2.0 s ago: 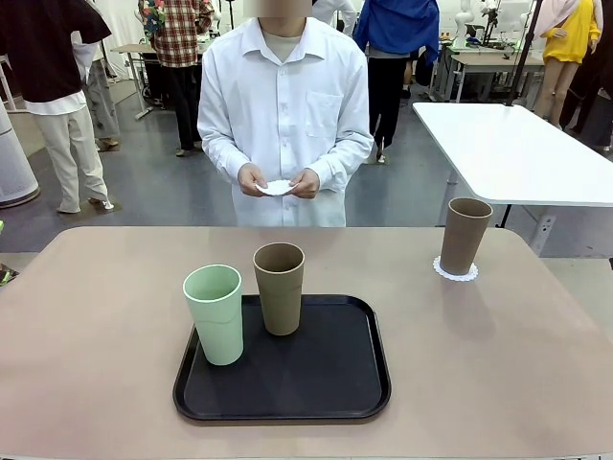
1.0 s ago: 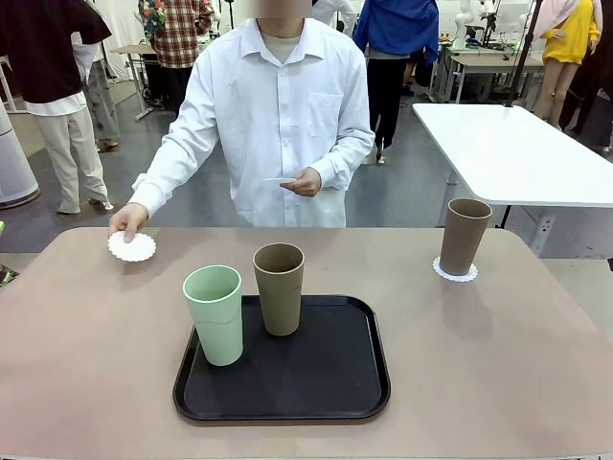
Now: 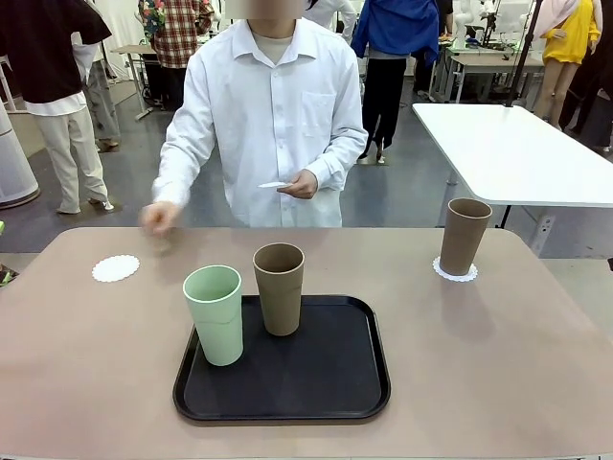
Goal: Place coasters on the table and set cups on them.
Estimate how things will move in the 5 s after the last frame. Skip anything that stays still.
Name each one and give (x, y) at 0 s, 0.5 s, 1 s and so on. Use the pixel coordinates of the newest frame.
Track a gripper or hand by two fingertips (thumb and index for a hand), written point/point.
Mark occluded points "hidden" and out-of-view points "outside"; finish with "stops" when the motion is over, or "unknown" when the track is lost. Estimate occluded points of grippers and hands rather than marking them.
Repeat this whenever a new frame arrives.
white paper coaster: (276, 185) (267, 194) (260, 194) (260, 193) (269, 190) (281, 186) (287, 184) stops
hand on the left: (158, 231)/(149, 232) (261, 194)/(258, 200) (254, 195)/(251, 201) (253, 194)/(251, 201) (262, 191)/(261, 198) (274, 187)/(272, 195) (279, 186)/(277, 192) stops
hand on the right: (289, 182)/(278, 190) (277, 190)/(270, 197) (269, 192)/(263, 198) (268, 191)/(263, 198) (277, 188)/(273, 195) (289, 186)/(287, 192) (294, 184)/(294, 190) stops
robot's left gripper: (1, 233)/(7, 278) (1, 233)/(7, 278) (4, 226)/(3, 256) (24, 230)/(22, 223) (84, 247)/(79, 220) (106, 276)/(103, 247) (114, 266)/(115, 240) (157, 244)/(165, 224) (155, 273)/(175, 240) (152, 301)/(173, 269) (156, 313)/(177, 280)

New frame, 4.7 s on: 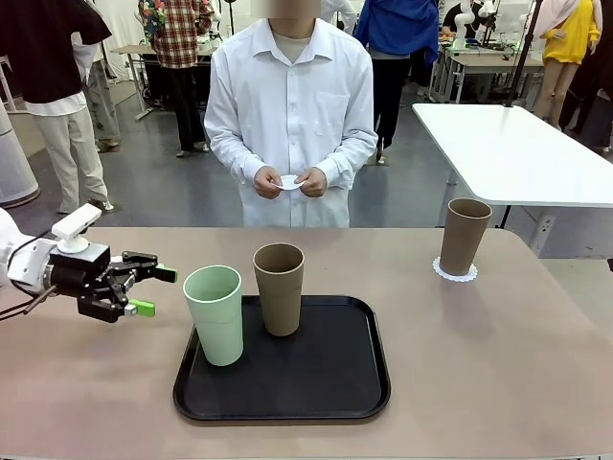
robot's left gripper: (156, 311)/(177, 278) (155, 312)/(177, 279) (163, 319)/(186, 288) (174, 323)/(196, 294) (185, 329)/(208, 299) (192, 335)/(216, 303) (200, 338)/(225, 306) (208, 341)/(234, 309) (215, 345)/(241, 312) (219, 350)/(246, 318) (235, 344)/(245, 331)

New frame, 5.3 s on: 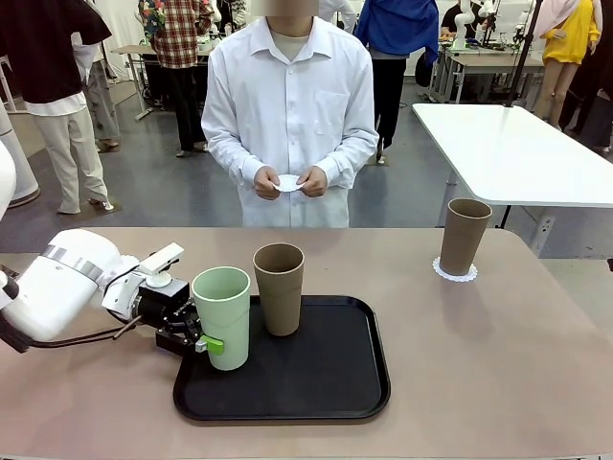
light green cup: (224, 316) (193, 267) (164, 188) (165, 195) (120, 179) (91, 162) (82, 160) (82, 161) (89, 185) (96, 208) (99, 218)
robot's left gripper: (227, 348)/(248, 323) (193, 294)/(216, 268) (170, 222)/(196, 199) (171, 229)/(197, 207) (130, 202)/(141, 186) (106, 181)/(111, 168) (99, 177)/(102, 165) (99, 177)/(102, 166) (100, 191)/(103, 180) (111, 227)/(115, 215) (110, 239)/(117, 224)

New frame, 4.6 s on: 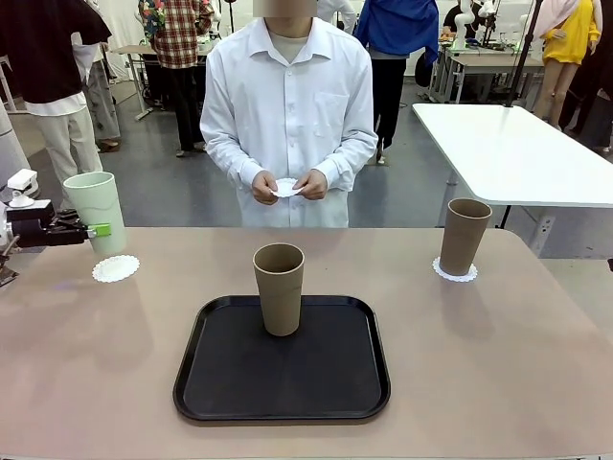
light green cup: (98, 213) (99, 219) (101, 226) (102, 233) (102, 235) stops
robot's left gripper: (111, 230)/(116, 216) (109, 241)/(116, 226) (111, 247)/(119, 232) (114, 250)/(121, 234) (114, 254)/(123, 239) (108, 255)/(120, 237) (107, 258)/(119, 239) (103, 267)/(115, 248) (74, 260)/(84, 240) (26, 222)/(21, 210) (5, 211)/outside

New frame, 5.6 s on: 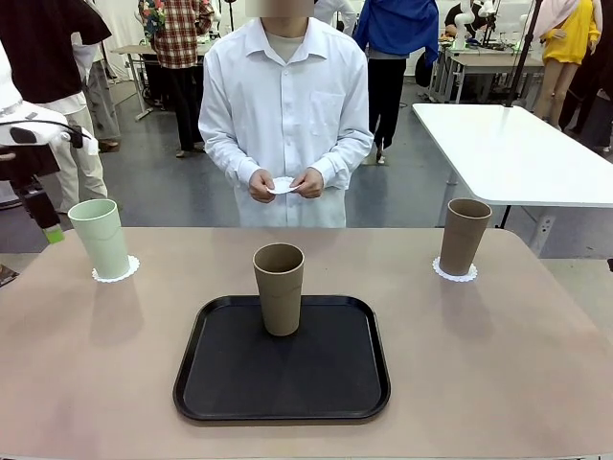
hand on the left: (273, 187)/(273, 195) (272, 186)/(272, 195) (272, 186)/(272, 195) (271, 186)/(271, 195) (272, 187)/(272, 196) (274, 188)/(274, 196) (274, 188)/(274, 196) (276, 188)/(275, 195) (279, 187)/(277, 195) (274, 182)/(275, 191) (267, 210)/(266, 219)
robot's left gripper: (56, 240)/(42, 217) (56, 237)/(41, 214) (56, 237)/(41, 214) (39, 242)/(20, 225) outside outside outside outside stops

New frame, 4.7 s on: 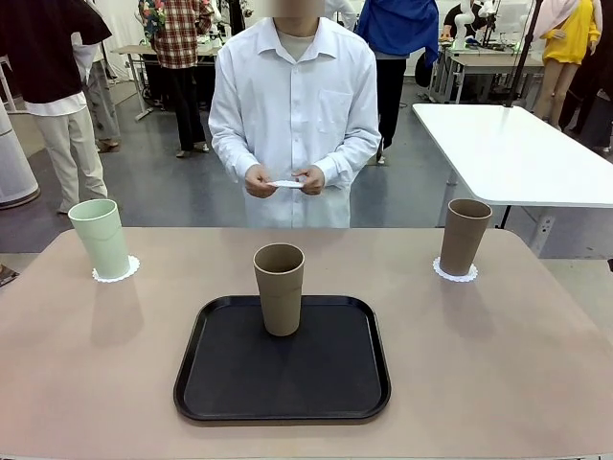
hand on the left: (269, 180)/(274, 188) (265, 230)/(261, 241) (274, 232)/(271, 242) (292, 201)/(297, 210) (289, 195)/(296, 207) (287, 198)/(294, 208) (288, 201)/(295, 213) (290, 204)/(297, 219) (291, 210)/(296, 220) (292, 216)/(296, 221) (292, 216)/(296, 221)
hand on the right: (292, 173)/(301, 189) (287, 179)/(286, 192) (281, 182)/(279, 194) (276, 183)/(279, 195) (269, 184)/(272, 197) (268, 185)/(270, 198) (272, 189)/(272, 202) (281, 194)/(277, 208) (281, 202)/(281, 217) (281, 211)/(285, 225) (281, 212)/(285, 226)
robot's right gripper: (611, 265)/outside (611, 265)/outside (611, 265)/outside (611, 265)/outside (611, 265)/outside (611, 265)/outside (598, 240)/(603, 207) (498, 177)/(486, 169) (427, 219)/(415, 242) (397, 266)/(386, 292) (397, 262)/(386, 288)

